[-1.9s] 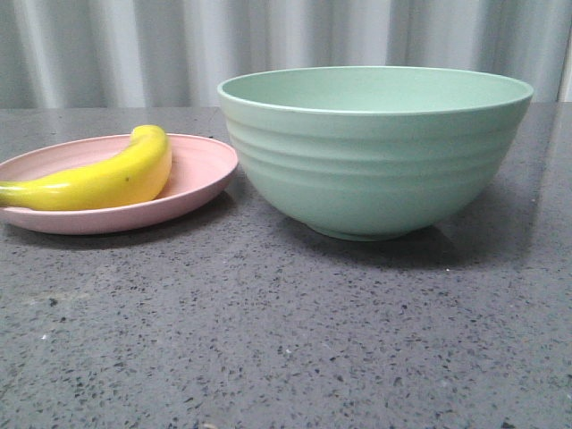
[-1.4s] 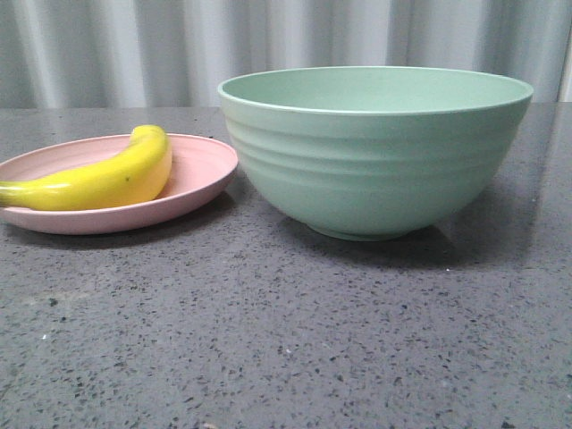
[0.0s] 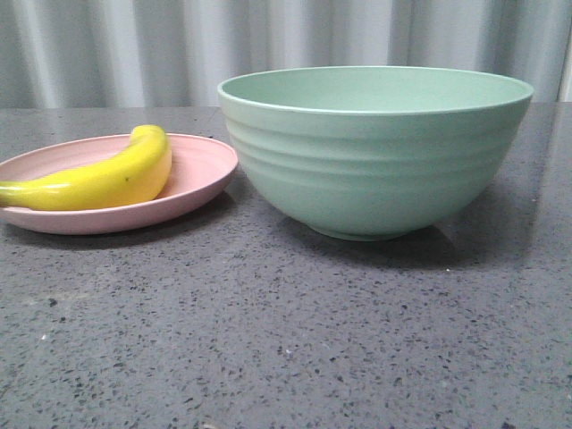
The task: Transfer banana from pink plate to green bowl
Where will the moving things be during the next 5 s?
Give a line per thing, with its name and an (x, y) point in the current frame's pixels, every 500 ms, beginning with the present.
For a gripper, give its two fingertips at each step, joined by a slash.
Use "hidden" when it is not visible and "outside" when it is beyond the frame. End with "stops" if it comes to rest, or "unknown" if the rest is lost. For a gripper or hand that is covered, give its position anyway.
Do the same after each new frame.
yellow banana: (100, 178) (100, 178) (100, 178) (100, 178) (100, 178) (100, 178) (100, 178) (103, 177) (109, 131) (193, 31) (259, 68)
left black gripper: outside outside outside outside outside outside (154, 164)/(121, 143) (152, 195)/(127, 166) (163, 142)/(137, 113) (271, 31)/(241, 9) (338, 74)/(301, 48)
right black gripper: outside outside outside outside outside outside outside outside outside (517, 7)/(513, 0) (401, 45)/(398, 27)

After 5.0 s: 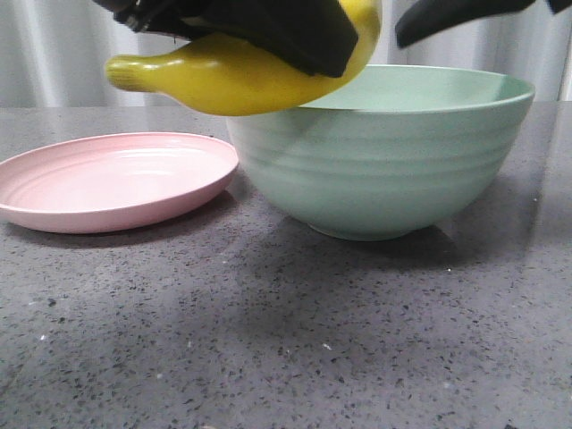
yellow banana: (259, 68) (278, 58) (346, 70) (362, 96) (347, 109) stops
left black gripper: (339, 74)/(302, 48) (339, 27)/(281, 26) outside outside outside outside outside outside outside outside outside
right black gripper: (399, 46)/(397, 27) (390, 30)/(376, 9) (423, 24)/(386, 2) (453, 18)/(430, 1) outside outside outside outside outside outside outside

